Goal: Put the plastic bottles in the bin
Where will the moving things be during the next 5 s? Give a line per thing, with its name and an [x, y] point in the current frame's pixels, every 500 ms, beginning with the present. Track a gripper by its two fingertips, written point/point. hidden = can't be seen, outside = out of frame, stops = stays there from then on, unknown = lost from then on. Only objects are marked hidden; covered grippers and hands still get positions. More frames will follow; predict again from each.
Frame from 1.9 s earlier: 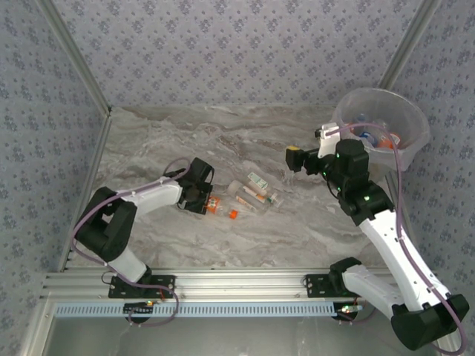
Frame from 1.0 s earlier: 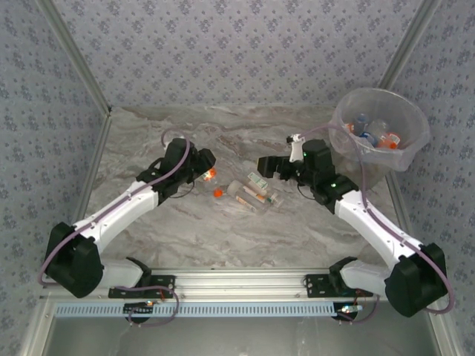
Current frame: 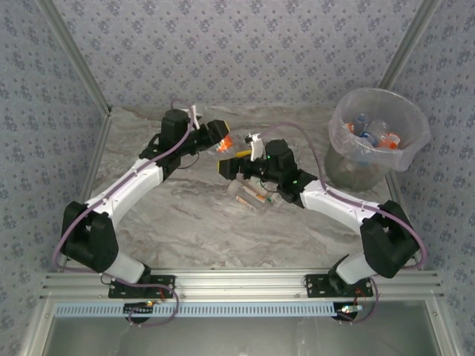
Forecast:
clear bottle with orange cap and label: [224, 145] [231, 145] [235, 144] [250, 141] [315, 111] [373, 97] [402, 102] hidden [379, 134] stops
robot's left gripper: [220, 133]/[228, 128] [230, 134]/[237, 128] [230, 135]/[238, 128] [199, 124]/[215, 115] [161, 156]/[182, 141] [148, 163]/[168, 147] [150, 165]/[170, 149] [155, 168]/[175, 152] [158, 169]/[177, 153] [159, 171]/[179, 155] [160, 172]/[180, 156]
robot's right gripper: [218, 162]/[236, 156] [217, 156]/[232, 150] [220, 156]/[230, 152] [232, 158]/[243, 154] [282, 124]/[297, 122] [375, 104]/[392, 109] [381, 113]/[410, 121] [304, 112]/[335, 110] [252, 159]/[276, 150] [247, 178]/[268, 172] [253, 179]/[274, 174]

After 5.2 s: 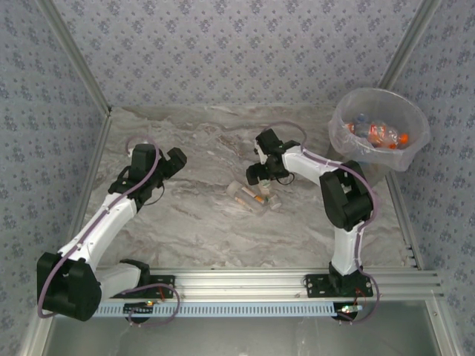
clear bottle with orange cap and label: [379, 134] [379, 134] [379, 134] [382, 132] [390, 127] stops
clear bottle with green and white label: [264, 184] [273, 174] [307, 145] [353, 119] [386, 110] [386, 106] [380, 103] hidden [373, 108] stops
clear bottle with peach label: [247, 198] [247, 197] [249, 195] [253, 190] [258, 186] [258, 185] [255, 190] [252, 191] [255, 189] [255, 189] [264, 175]
translucent bin with plastic liner: [375, 137] [375, 137] [375, 137] [377, 135] [382, 128] stops
robot's left gripper: [160, 172]/[180, 156] [161, 172]/[180, 156] [165, 172]/[184, 156] [178, 170]/[196, 156] [191, 161]/[212, 153] [191, 161]/[212, 154] [191, 162]/[212, 155] [185, 162]/[207, 154] [168, 169]/[189, 156] stops
robot's right gripper: [253, 180]/[274, 175] [262, 181]/[276, 178] [286, 134]/[301, 132] [364, 107]/[382, 111] [381, 98]/[398, 104] [378, 92]/[395, 99] [377, 89]/[400, 102] [322, 100]/[353, 105] [250, 168]/[273, 158] [246, 193]/[265, 179] [253, 192]/[265, 185]

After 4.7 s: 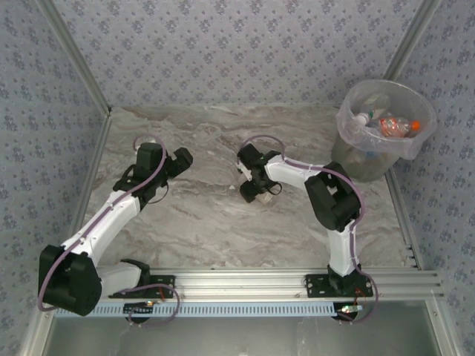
clear bottle with peach label: [255, 188] [271, 166] [309, 131] [365, 96] [396, 87] [399, 102] [402, 116] stops
robot's left gripper: [166, 170]/[186, 156] [165, 170]/[185, 155] [165, 170]/[185, 155] [164, 170]/[184, 156] [163, 173]/[182, 158] [162, 173]/[182, 158] [138, 175]/[159, 159] [104, 193]/[128, 176] [124, 177]/[149, 170] stops
robot's right gripper: [250, 196]/[265, 185] [257, 182]/[269, 174] [294, 133]/[311, 129] [375, 91]/[396, 93] [386, 84]/[406, 83] [396, 96]/[423, 97] [371, 98]/[406, 104] [332, 162]/[359, 166] [315, 173]/[339, 175] [310, 174]/[335, 173] [317, 167]/[343, 167]

